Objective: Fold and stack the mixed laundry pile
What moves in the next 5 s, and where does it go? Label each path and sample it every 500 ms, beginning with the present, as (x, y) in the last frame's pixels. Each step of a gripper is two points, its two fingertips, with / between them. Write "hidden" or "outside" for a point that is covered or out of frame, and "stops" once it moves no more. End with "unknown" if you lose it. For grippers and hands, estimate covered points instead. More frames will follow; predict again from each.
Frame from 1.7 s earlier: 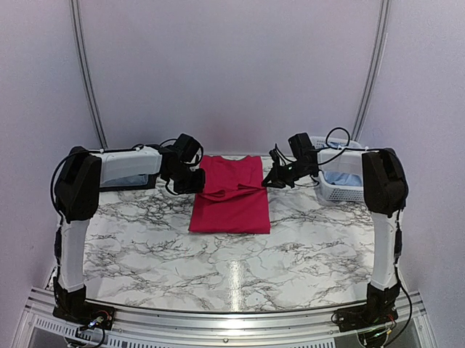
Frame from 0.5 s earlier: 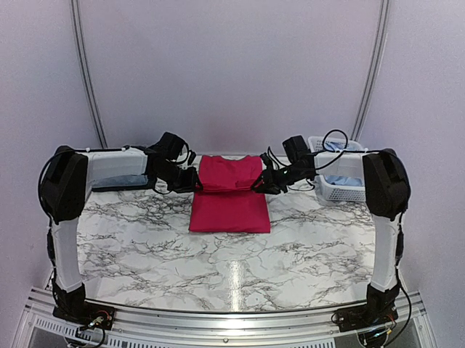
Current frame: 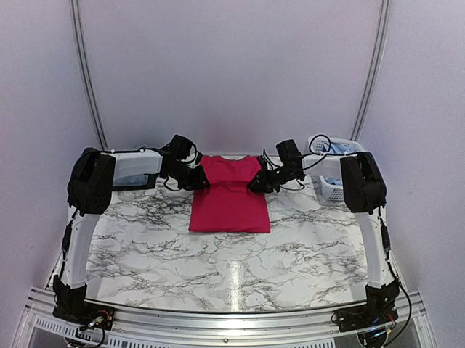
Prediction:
red t-shirt: (230, 196) (230, 196) (230, 196) (230, 196) (230, 196) (230, 204) (231, 216) (231, 230) (229, 221) (229, 223) (230, 237)
robot's left gripper: (204, 187)/(208, 186) (200, 187)/(211, 183) (211, 227)/(221, 221) (187, 231)/(196, 224) (188, 229)/(196, 225) (191, 233)/(196, 231) (189, 250)/(189, 250) (178, 264)/(178, 264) (188, 205)/(188, 205) (197, 223)/(197, 223) (188, 223)/(188, 223)
robot's right gripper: (248, 187)/(252, 189) (251, 184)/(256, 189) (245, 231)/(249, 236) (264, 230)/(269, 234) (266, 225)/(272, 227) (267, 229)/(267, 229) (268, 247)/(268, 247) (277, 263)/(277, 263) (269, 202)/(269, 202) (262, 217)/(262, 217) (275, 227)/(275, 227)

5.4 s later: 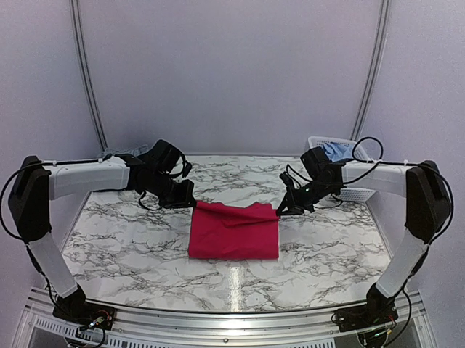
red t-shirt: (234, 232) (234, 227) (234, 223) (233, 223) stops
robot's left gripper: (194, 204)/(194, 204) (195, 195)/(195, 195) (196, 200)/(196, 199) (181, 189)/(196, 185) (209, 204)/(218, 201) (200, 199)/(211, 194) (213, 199)/(228, 192) (217, 238)/(229, 227) (211, 218)/(224, 208) (213, 199)/(226, 189) (194, 197)/(209, 188)
robot's right gripper: (278, 213)/(278, 213) (273, 201)/(273, 201) (271, 201)/(273, 202) (278, 173)/(287, 178) (258, 205)/(262, 207) (258, 196)/(264, 200) (247, 185)/(255, 193) (248, 230)/(255, 239) (254, 198)/(261, 208) (245, 190)/(250, 200) (260, 182)/(264, 193)

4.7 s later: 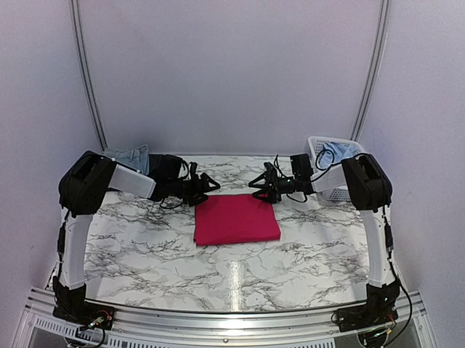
red t-shirt: (235, 220) (235, 220) (235, 220) (236, 220) (237, 221) (237, 223) (240, 228) (275, 232) (331, 222) (351, 212) (343, 214)
robot's left gripper: (206, 198)/(218, 187) (202, 185)/(221, 187) (265, 211)/(271, 224) (270, 235)/(272, 240) (274, 230)/(275, 231) (274, 235)/(274, 236) (274, 232)/(277, 240) (251, 202)/(271, 223) (234, 214)/(256, 234) (231, 211)/(253, 231) (201, 209)/(226, 225)
robot's right gripper: (250, 185)/(255, 196) (269, 172)/(275, 182) (286, 205)/(294, 216) (290, 211)/(299, 222) (275, 211)/(285, 228) (267, 214)/(274, 230) (267, 227)/(267, 228) (297, 227)/(297, 227) (356, 212)/(356, 212) (388, 192)/(388, 192) (320, 222)/(320, 222)

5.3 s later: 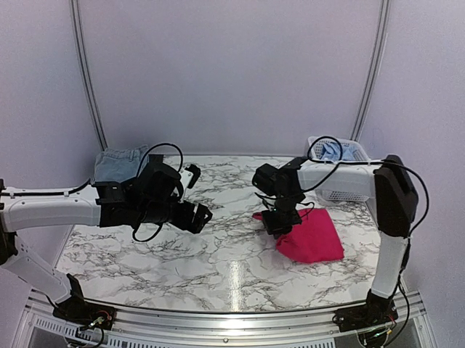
red t-shirt: (307, 234) (257, 234) (256, 234) (256, 234) (255, 233) (255, 232) (255, 232) (254, 230) stops
robot's left gripper: (185, 204)/(211, 216) (164, 204)/(190, 206) (206, 209)/(229, 210) (222, 204)/(235, 203) (220, 209)/(220, 209) (218, 202)/(218, 202) (218, 203)/(218, 203) (214, 202)/(214, 202) (210, 207)/(211, 207) (207, 207)/(217, 205) (222, 244)/(228, 243)
robot's right gripper: (275, 237)/(276, 237) (202, 197)/(219, 201) (290, 206)/(302, 210) (292, 213)/(303, 215) (291, 205)/(291, 205) (287, 201)/(296, 203) (286, 208)/(295, 210) (290, 202)/(290, 202) (285, 205)/(287, 205) (278, 191)/(288, 193) (272, 239)/(279, 244)

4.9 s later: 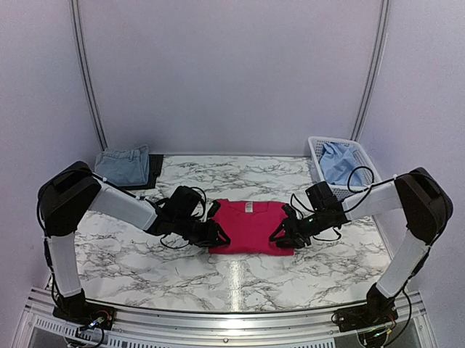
red t-shirt: (251, 228) (252, 228) (252, 227) (252, 227) (250, 225) (244, 225) (238, 227) (235, 227) (233, 215) (204, 195) (175, 176)
robot's left gripper: (223, 244)/(229, 243) (181, 216)/(201, 209) (151, 201)/(171, 187) (146, 213)/(166, 198) (153, 238)/(170, 219) (178, 226)/(190, 205) (195, 226)/(204, 210) (201, 219)/(204, 214) (204, 205)/(204, 205) (180, 175)/(181, 175) (157, 149)/(158, 149)
robot's right gripper: (271, 239)/(278, 244) (268, 211)/(277, 212) (225, 236)/(233, 229) (214, 255)/(219, 248) (213, 234)/(213, 234) (201, 225)/(201, 225) (193, 225)/(193, 225) (191, 227)/(191, 226) (222, 203)/(229, 198) (251, 209)/(267, 201) (253, 214)/(269, 206)

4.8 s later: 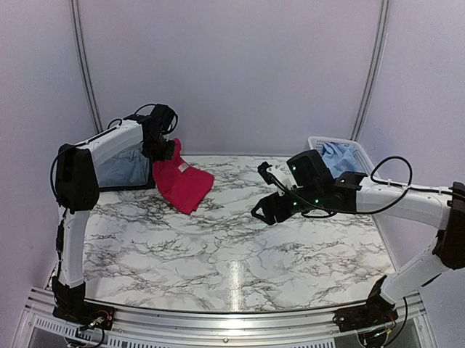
red t-shirt: (180, 181) (166, 165) (155, 161) (144, 157) (134, 157) (126, 162) (123, 166) (122, 166) (121, 166) stops
robot's left gripper: (163, 157)/(163, 157) (150, 140)/(150, 140) (140, 135)/(141, 135) (128, 130)/(129, 130) (110, 142)/(111, 142) (95, 152)/(95, 152) (85, 164)/(103, 155) (90, 141)/(111, 133) (131, 159)/(150, 157) (130, 163)/(150, 159) (118, 149)/(137, 140)
robot's right gripper: (253, 212)/(269, 204) (253, 215)/(269, 207) (250, 219)/(266, 211) (249, 221)/(265, 214) (247, 221)/(263, 214) (245, 218)/(261, 211) (246, 217)/(263, 210) (245, 219)/(261, 212) (246, 219)/(262, 212) (251, 218)/(267, 212) (252, 218)/(268, 212)

